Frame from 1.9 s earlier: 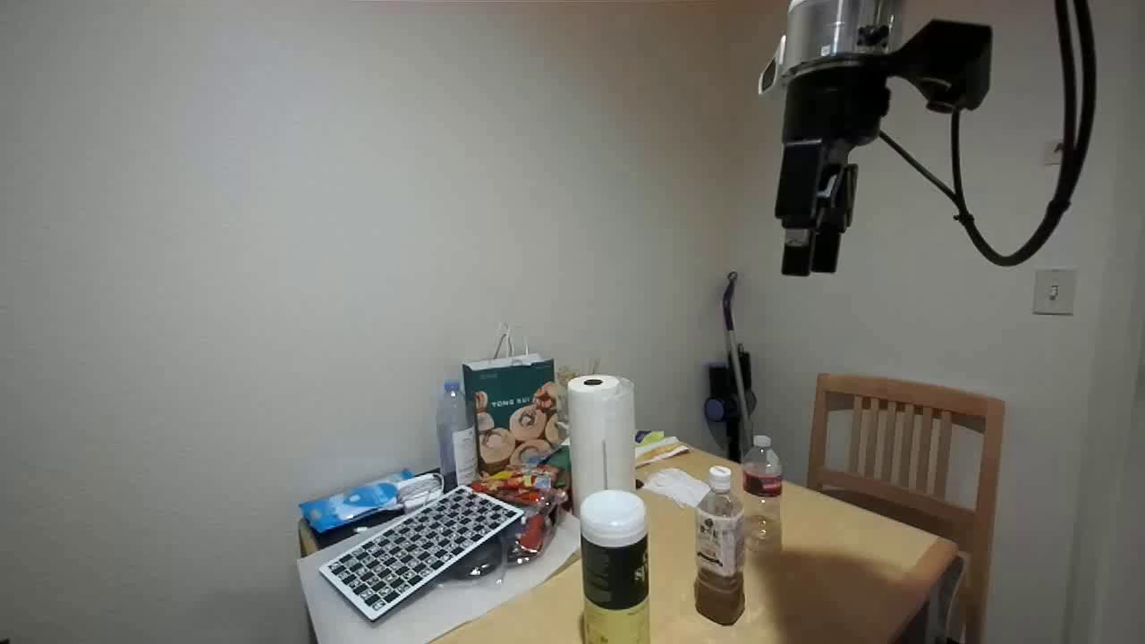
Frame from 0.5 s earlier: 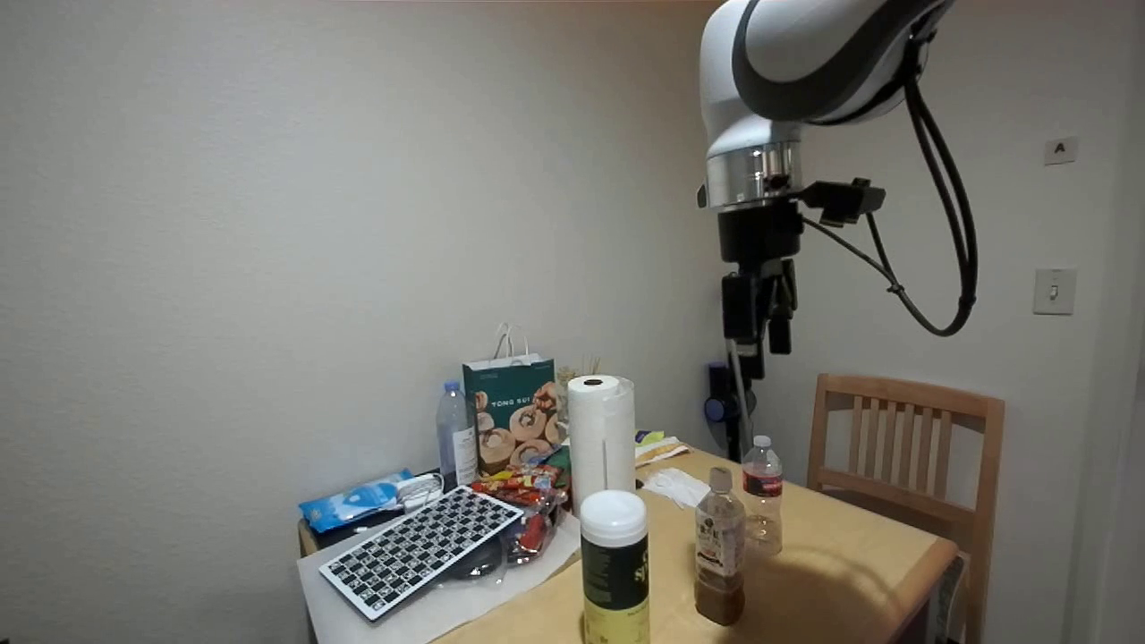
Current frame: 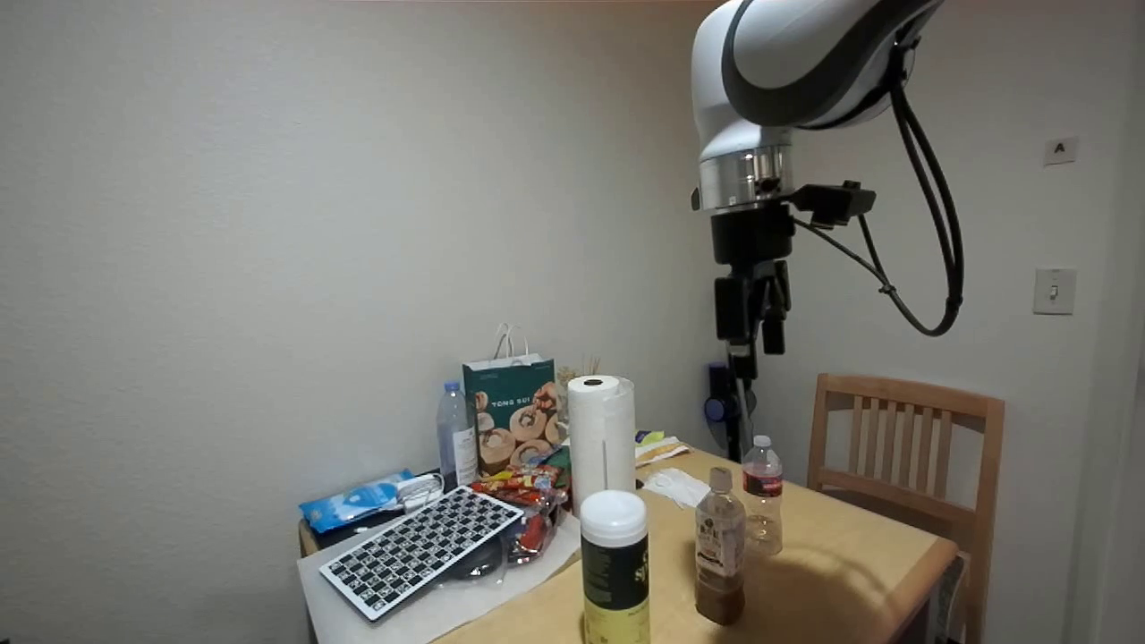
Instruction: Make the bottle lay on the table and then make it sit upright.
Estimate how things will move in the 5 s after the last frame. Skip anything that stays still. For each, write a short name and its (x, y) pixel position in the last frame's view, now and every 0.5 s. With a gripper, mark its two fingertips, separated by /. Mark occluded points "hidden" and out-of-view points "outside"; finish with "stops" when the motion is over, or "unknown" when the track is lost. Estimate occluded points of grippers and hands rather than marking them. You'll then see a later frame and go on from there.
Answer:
plastic bottle of brown tea: (719, 549) (719, 549) (719, 549) (719, 549) (719, 549) (719, 549) (719, 549) (719, 549) (724, 552) (741, 562) (750, 567)
gripper: (775, 354)/(748, 377) (828, 418)/(797, 442) (867, 461)/(833, 486) (830, 466)/(797, 493) (761, 465)/(729, 492) (744, 471)/(713, 500) (744, 481)/(715, 509) (740, 502)/(724, 517) (739, 507)/(728, 518) (756, 502)/(746, 514) (797, 512)/(788, 522)

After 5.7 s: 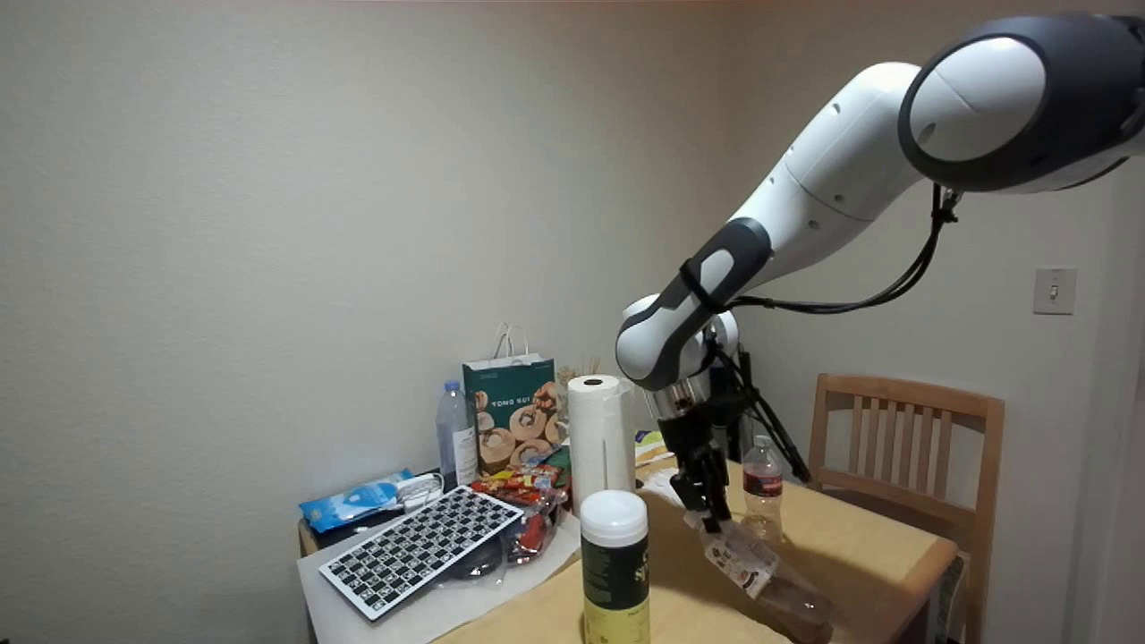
plastic bottle of brown tea: (762, 574) (752, 580) (743, 586) (739, 589) stops
gripper: (725, 519)/(716, 530) (706, 506)/(691, 521) (707, 476)/(678, 500) (740, 458)/(704, 481) (763, 455)/(724, 478) (758, 476)/(720, 502) (762, 526)/(728, 557) (760, 528)/(726, 559) (752, 559)/(724, 591) (739, 560)/(714, 591) (733, 576)/(717, 596)

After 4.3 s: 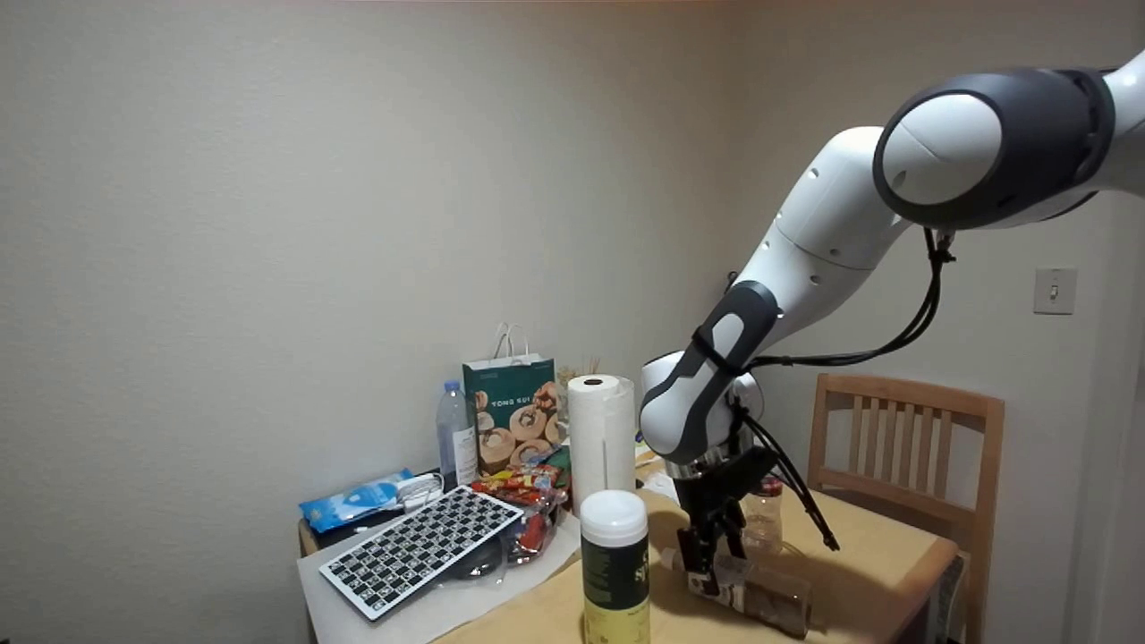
plastic bottle of brown tea: (739, 590) (737, 592) (722, 583) (706, 573) (690, 551) (658, 502) (628, 458) (609, 433) (590, 409) (615, 418) (657, 438)
gripper: (740, 561)/(715, 592) (735, 572)/(716, 596) (712, 566)/(695, 581) (699, 550)/(676, 558) (699, 545)/(674, 551) (664, 504)/(640, 509) (625, 411)/(602, 413) (597, 376)/(575, 375) (594, 386)/(572, 385) (625, 420)/(601, 417) (672, 430)/(647, 425)

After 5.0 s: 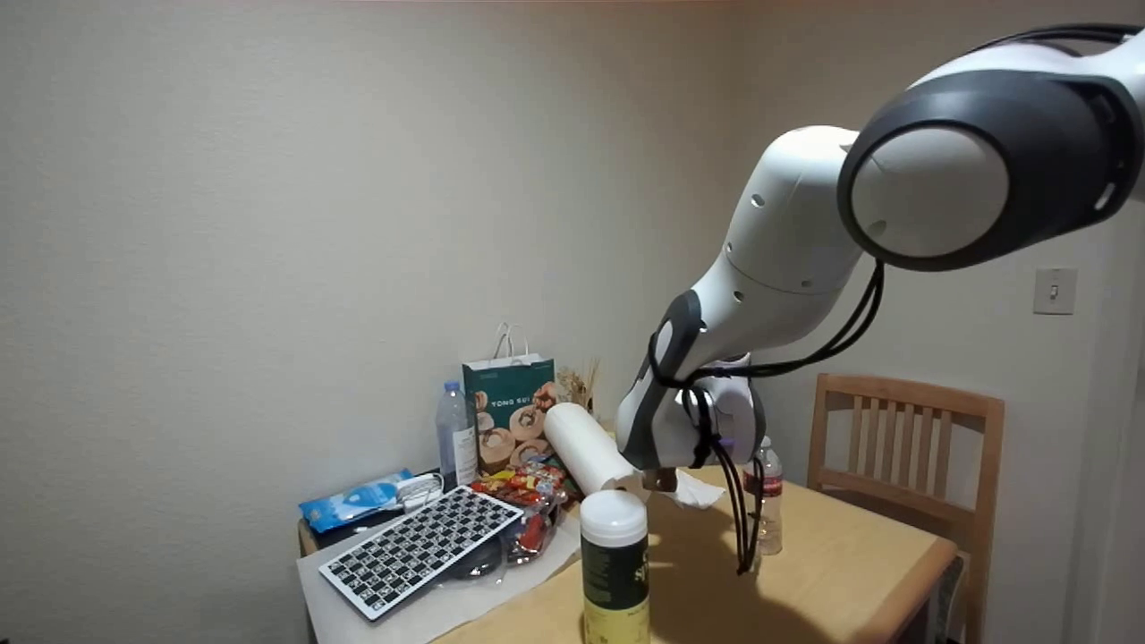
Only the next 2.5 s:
plastic bottle of brown tea: (657, 438) hidden (644, 463) (646, 473) (647, 482) (648, 483)
gripper: (672, 430)/(647, 425) (669, 433)/(644, 432) (655, 442)/(623, 443) (654, 434)/(610, 435) (642, 390)/(598, 391) (628, 345)/(582, 344)

